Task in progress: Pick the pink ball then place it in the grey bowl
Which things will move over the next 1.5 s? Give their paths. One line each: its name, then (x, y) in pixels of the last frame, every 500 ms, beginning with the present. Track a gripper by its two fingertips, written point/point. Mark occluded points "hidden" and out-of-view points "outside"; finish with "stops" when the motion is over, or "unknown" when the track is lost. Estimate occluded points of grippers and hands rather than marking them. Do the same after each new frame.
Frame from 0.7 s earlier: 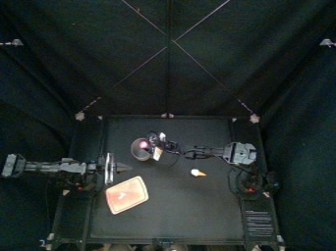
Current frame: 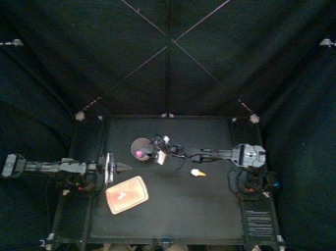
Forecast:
right gripper: (145, 141)/(140, 154) (170, 156)/(173, 168) (186, 165)/(186, 177) (190, 165)/(191, 177)

